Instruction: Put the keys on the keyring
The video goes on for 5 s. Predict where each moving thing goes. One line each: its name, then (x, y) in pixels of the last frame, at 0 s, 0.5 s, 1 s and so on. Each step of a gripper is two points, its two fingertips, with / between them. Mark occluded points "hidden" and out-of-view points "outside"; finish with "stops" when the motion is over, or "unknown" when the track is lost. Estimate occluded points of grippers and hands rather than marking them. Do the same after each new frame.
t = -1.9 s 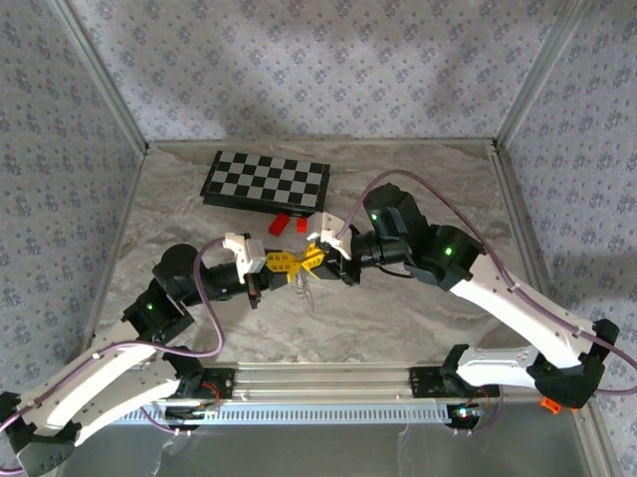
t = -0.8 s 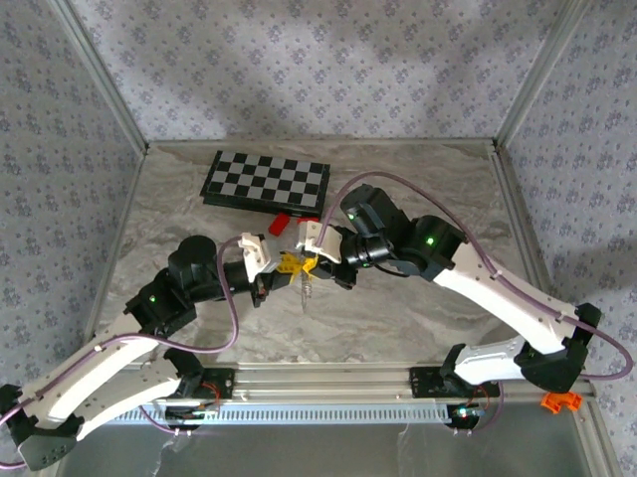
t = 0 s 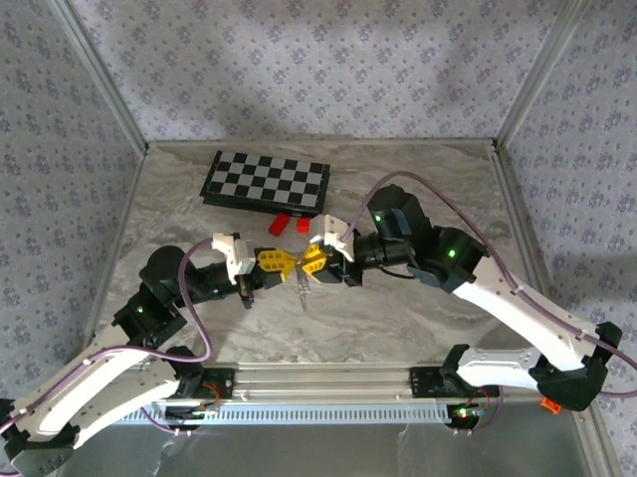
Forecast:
metal plate with keyrings: (302, 284) (301, 288) (288, 290) (282, 291) (291, 290) (301, 288) (298, 288) (293, 288) (292, 288) (297, 288) (299, 290)
key with yellow tag: (306, 263) (305, 262) (304, 264) (301, 271) (301, 275) (301, 278) (299, 279) (296, 279) (299, 283) (304, 288) (305, 289)
robot's left gripper: (294, 259)/(294, 259) (294, 259)/(294, 259) (295, 259)/(295, 259) (297, 260)/(297, 260) (295, 259)/(295, 259) (294, 259)/(294, 259) (291, 260)/(291, 260) (291, 261)/(291, 261) (285, 258)/(287, 266) (285, 263)/(288, 271) (288, 265)/(291, 276)
robot's right gripper: (304, 268)/(305, 260) (303, 263)/(303, 263) (302, 266)/(302, 266) (300, 269)/(300, 269) (305, 275)/(305, 264) (303, 265)/(304, 255) (299, 269)/(299, 261) (296, 266)/(296, 264) (295, 268)/(295, 268) (301, 276)/(301, 276) (302, 275)/(302, 275)

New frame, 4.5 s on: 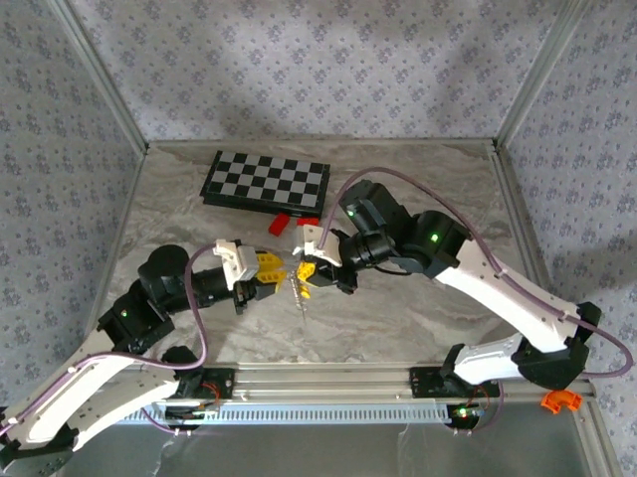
robot's left gripper: (284, 263)/(287, 271) (288, 265)/(291, 276) (292, 268)/(294, 274) (294, 268)/(298, 282) (298, 277)/(298, 277) (298, 276)/(298, 276) (295, 266)/(295, 266) (295, 266)/(295, 266) (293, 265)/(293, 265) (294, 269)/(294, 269) (297, 270)/(297, 270)
robot's right gripper: (301, 276)/(301, 276) (302, 275)/(302, 275) (304, 277)/(304, 277) (304, 278)/(304, 277) (303, 277)/(303, 277) (298, 281)/(299, 270) (302, 260)/(304, 250) (302, 273)/(304, 262) (302, 269)/(302, 269) (299, 274)/(299, 274) (298, 276)/(298, 275)

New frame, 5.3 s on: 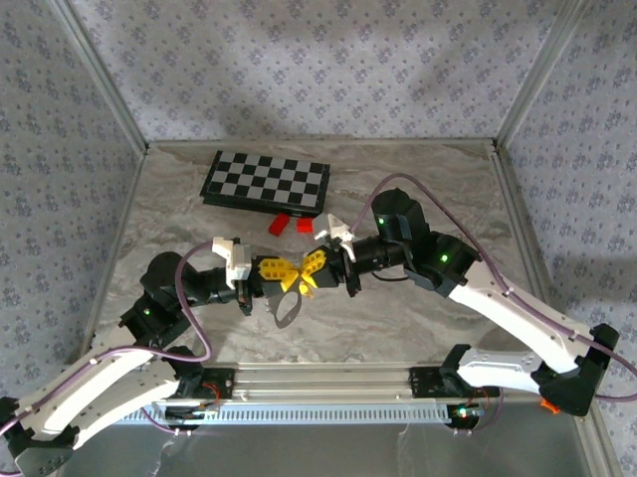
metal plate with keyrings: (286, 298) (289, 295) (296, 293) (298, 290) (296, 292) (296, 293) (293, 293) (299, 289) (301, 289) (302, 291) (305, 274)
key with yellow tag: (304, 287) (307, 281) (304, 282) (304, 281) (302, 280) (301, 277) (302, 276) (306, 272) (309, 267) (310, 261) (308, 248)
robot's left gripper: (297, 269)/(297, 269) (296, 268)/(296, 268) (295, 267)/(295, 267) (290, 267)/(290, 267) (289, 267)/(289, 267) (290, 266)/(290, 266) (290, 266)/(290, 266) (295, 264)/(295, 265) (298, 272)/(298, 272) (296, 269)/(297, 270) (275, 245)/(297, 278)
robot's right gripper: (299, 276)/(299, 275) (304, 282)/(304, 274) (307, 277)/(307, 266) (304, 291)/(303, 276) (300, 292)/(299, 279) (297, 286)/(296, 276) (297, 278)/(297, 277) (304, 272)/(304, 272) (311, 267)/(311, 267) (313, 265)/(313, 264) (306, 249)/(306, 249)

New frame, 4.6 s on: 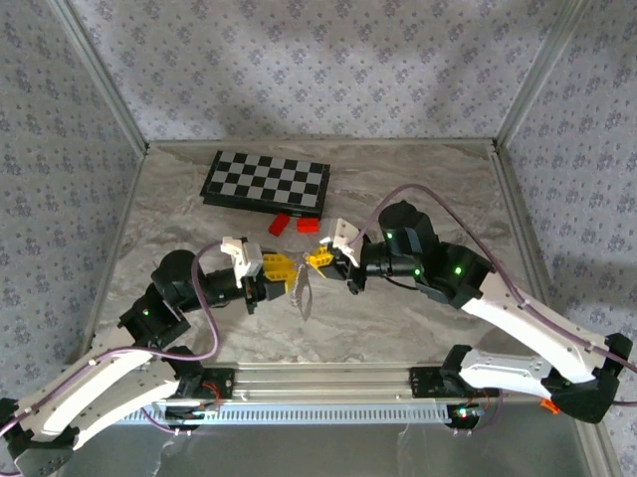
metal plate with keyrings: (303, 291) (306, 268) (309, 245) (302, 233) (317, 237) (329, 246) (343, 247) (343, 230) (336, 224) (335, 231) (339, 239)
key with yellow tag: (311, 260) (307, 243) (304, 226) (301, 213) (309, 216) (329, 228) (345, 230) (345, 209) (344, 209) (347, 222) (352, 246)
robot's left gripper: (293, 263)/(296, 272) (272, 245)/(296, 276) (266, 242)/(294, 267) (265, 240)/(295, 264) (263, 239)/(293, 262) (261, 239)/(292, 261) (260, 239)/(291, 262) stops
robot's right gripper: (312, 261)/(312, 261) (308, 251)/(308, 251) (310, 235)/(310, 235) (302, 216)/(302, 216) (307, 216)/(307, 216) (329, 232)/(329, 232) (349, 235)/(350, 235) (347, 210)/(347, 209) (345, 202)/(345, 202) (346, 221)/(346, 221) (355, 246)/(355, 246)

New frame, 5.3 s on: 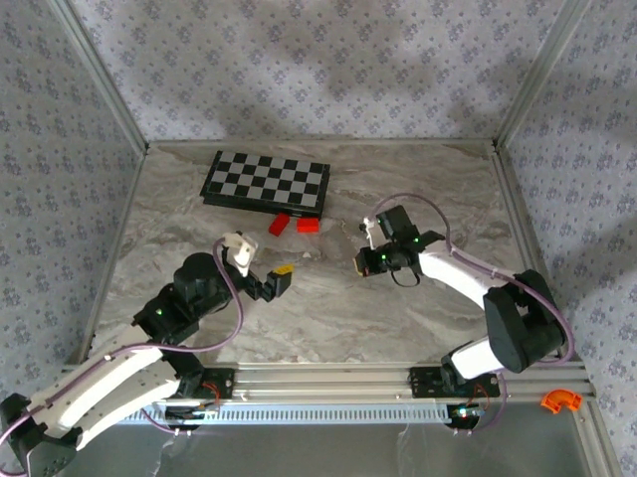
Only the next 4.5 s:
metal plate with keyrings: (343, 244) (341, 250) (339, 255) stops
key with yellow tag: (356, 264) (353, 281) (350, 297) stops
robot's left gripper: (260, 240)/(290, 264) (261, 239)/(291, 262) (267, 238)/(297, 261) (267, 238)/(297, 260) (245, 237)/(280, 252) (215, 237)/(255, 242) (192, 238)/(232, 237) (172, 244)/(212, 237) (162, 250)/(199, 240) (163, 251)/(199, 242)
robot's right gripper: (358, 265)/(358, 265) (356, 286)/(356, 286) (351, 301)/(351, 301) (349, 304)/(360, 301) (356, 284)/(384, 278) (376, 258)/(410, 254) (415, 241)/(452, 245) (429, 248)/(466, 253) (427, 249)/(464, 253) (423, 240)/(458, 242)

